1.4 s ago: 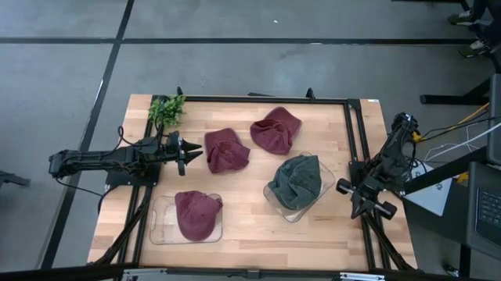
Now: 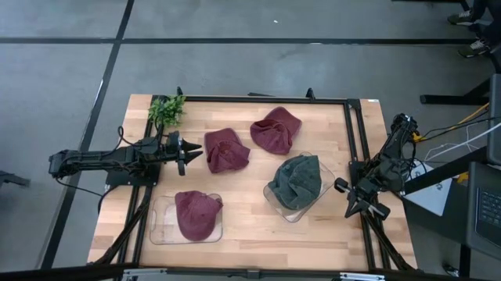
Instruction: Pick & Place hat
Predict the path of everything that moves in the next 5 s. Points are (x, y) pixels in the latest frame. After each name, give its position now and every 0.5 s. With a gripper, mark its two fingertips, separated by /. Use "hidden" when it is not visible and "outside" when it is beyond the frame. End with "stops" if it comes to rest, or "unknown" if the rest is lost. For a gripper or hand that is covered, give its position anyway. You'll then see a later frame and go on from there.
robot's left gripper: (202, 146)/(203, 151) (203, 150)/(203, 152) (205, 152)/(205, 157) (227, 147)/(227, 154) (251, 138)/(251, 145) (263, 129)/(264, 136) (265, 133)/(265, 141) (265, 136)/(263, 146) (266, 140)/(264, 150) (266, 144)/(265, 148) (261, 146)/(261, 146)

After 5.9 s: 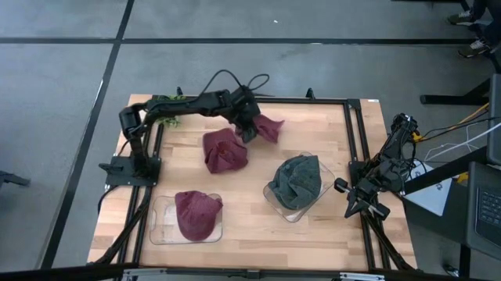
maroon cap: (258, 126) (254, 124) (251, 127) (248, 120) (242, 139) (225, 177) (204, 212) (171, 242) (168, 234) (179, 222) (184, 221)
robot's left gripper: (258, 131)/(258, 131) (256, 122)/(256, 122) (250, 112)/(250, 112) (242, 108)/(242, 108) (230, 130)/(230, 130) (208, 168)/(208, 168) (182, 204)/(182, 204) (145, 236)/(145, 236) (147, 231)/(147, 231) (159, 218)/(159, 218) (162, 214)/(162, 215)

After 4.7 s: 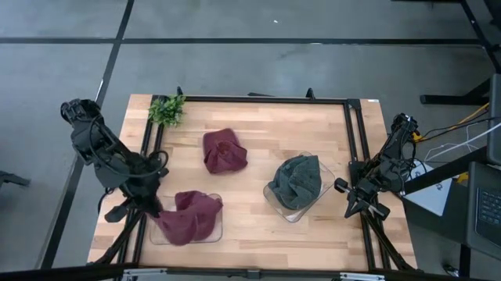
maroon cap: (180, 222) (186, 220) (189, 218) (193, 216) stops
robot's left gripper: (160, 215)/(160, 216) (164, 216)/(164, 216) (168, 217)/(168, 217) (176, 214)/(176, 214) (180, 218)/(180, 218) (187, 219)/(187, 220) (198, 211)/(198, 211) (197, 202)/(197, 203) (200, 195)/(196, 204) (205, 172)/(202, 186) (217, 151)/(218, 164)

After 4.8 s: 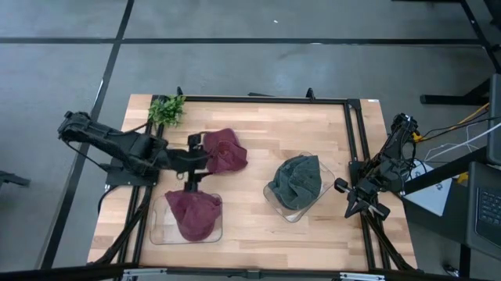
robot's left gripper: (214, 158)/(214, 171) (220, 143)/(222, 156) (223, 142)/(224, 154) (226, 157)/(226, 168) (232, 161)/(232, 172) (232, 163)/(231, 173) (230, 163)/(229, 172) (230, 163)/(230, 172) (230, 166)/(230, 168) (231, 169)/(231, 169) (238, 151)/(238, 151)

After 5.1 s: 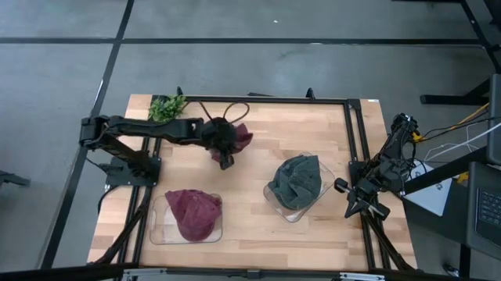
maroon cap: (231, 144) (233, 144) (235, 134) (239, 137) (235, 157) (224, 184) (210, 210) (201, 214) (192, 218) (191, 217) (192, 214)
robot's left gripper: (239, 149)/(239, 149) (240, 135)/(240, 135) (241, 128)/(241, 128) (244, 126)/(244, 126) (238, 145)/(238, 145) (223, 177)/(223, 177) (201, 216)/(201, 216) (186, 234)/(185, 234) (185, 230)/(185, 230) (189, 221)/(189, 221) (188, 204)/(188, 204)

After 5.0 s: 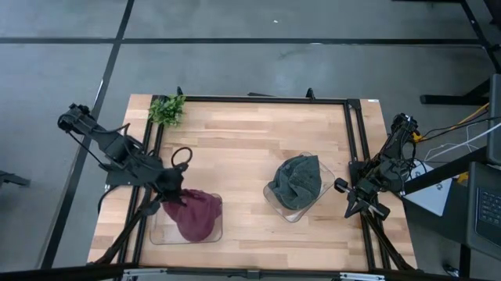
robot's left gripper: (188, 204)/(188, 204) (189, 212)/(189, 212) (196, 217)/(196, 217) (197, 210)/(197, 210) (201, 199)/(199, 205) (201, 192)/(197, 201) (201, 190)/(196, 201) (190, 229)/(184, 235) (192, 226)/(192, 226) (197, 214)/(197, 214) (199, 206)/(198, 209)

